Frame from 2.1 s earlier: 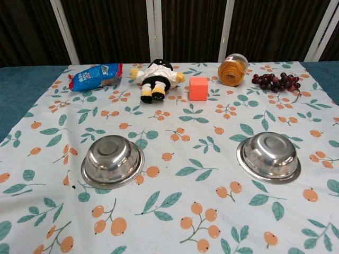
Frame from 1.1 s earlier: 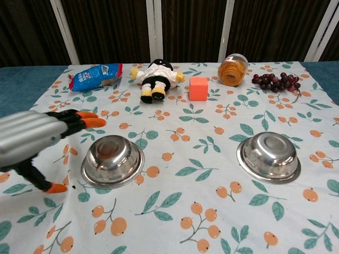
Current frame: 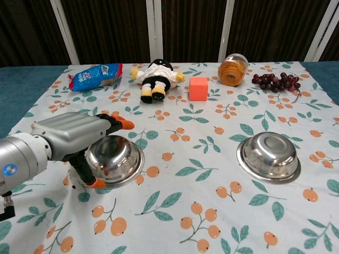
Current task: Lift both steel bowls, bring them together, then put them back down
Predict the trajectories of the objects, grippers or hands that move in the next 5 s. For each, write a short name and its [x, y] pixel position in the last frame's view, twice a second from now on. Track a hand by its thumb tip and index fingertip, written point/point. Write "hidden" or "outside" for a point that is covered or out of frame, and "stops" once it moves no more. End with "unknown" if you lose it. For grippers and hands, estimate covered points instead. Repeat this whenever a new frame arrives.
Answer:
steel bowl: [112, 161] [112, 161] [113, 164] [115, 123] [85, 98] [68, 90] [69, 93] [65, 93] [63, 95] [69, 99] [92, 92]
steel bowl: [269, 158] [269, 158] [269, 158] [269, 158] [269, 158] [269, 158] [269, 158] [269, 158] [268, 158] [267, 152] [277, 113]
left robot hand: [105, 185]/[133, 126] [106, 188]/[130, 135] [106, 187]/[131, 138] [108, 151]/[130, 94] [78, 126]/[104, 67] [60, 119]/[89, 59] [61, 121]/[89, 64] [57, 120]/[84, 63] [55, 121]/[82, 66] [62, 125]/[88, 70] [86, 120]/[109, 59]
right robot hand: outside outside outside outside outside [312, 176]/[269, 124] [297, 177]/[257, 130] [288, 178]/[252, 134] [287, 177]/[250, 134] [286, 172]/[251, 126] [294, 130]/[271, 92]

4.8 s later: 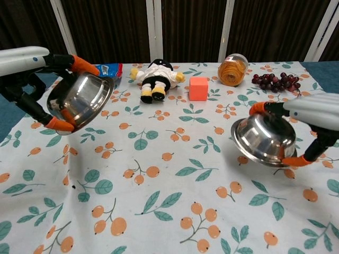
steel bowl: [81, 103] [109, 75] [133, 51] [157, 44] [190, 53] [208, 60] [203, 49] [188, 43] [206, 59] [217, 58] [172, 46]
steel bowl: [264, 139] [297, 74] [310, 39] [288, 50] [259, 58] [243, 59] [235, 58] [257, 51] [239, 56] [242, 58] [272, 47]
left robot hand: [73, 129]/[99, 74] [105, 108]/[125, 38] [131, 92]/[146, 10] [156, 89]/[167, 0] [187, 99]/[200, 2] [201, 107]/[218, 5] [199, 98]/[211, 0] [185, 93]/[197, 0] [201, 108]/[221, 3] [211, 112]/[233, 2] [167, 96]/[182, 6]
right robot hand: [282, 161]/[250, 113] [310, 84]/[302, 62] [326, 39]/[325, 39] [308, 46]/[299, 52] [274, 55]/[269, 61] [256, 51]/[253, 66] [246, 53]/[245, 68] [274, 47]/[266, 62] [255, 46]/[249, 66] [256, 48]/[252, 67] [289, 54]/[283, 39]

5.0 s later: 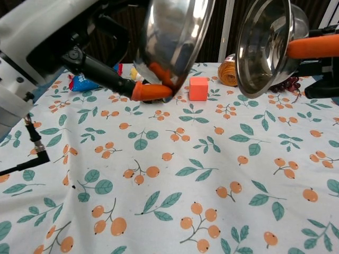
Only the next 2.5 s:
steel bowl: [176, 40] [114, 121] [106, 152] [110, 160] [112, 162] [112, 162]
steel bowl: [271, 44] [294, 94] [283, 149] [283, 159] [284, 165] [284, 166]
left robot hand: [172, 92]/[185, 0] [104, 153]/[134, 89] [94, 179]/[126, 125] [96, 186]/[131, 126] [105, 184]/[139, 121] outside
right robot hand: [288, 50]/[283, 37] [311, 117]/[283, 66] [306, 168]/[266, 121] [306, 179]/[266, 131] [298, 180]/[263, 126] outside

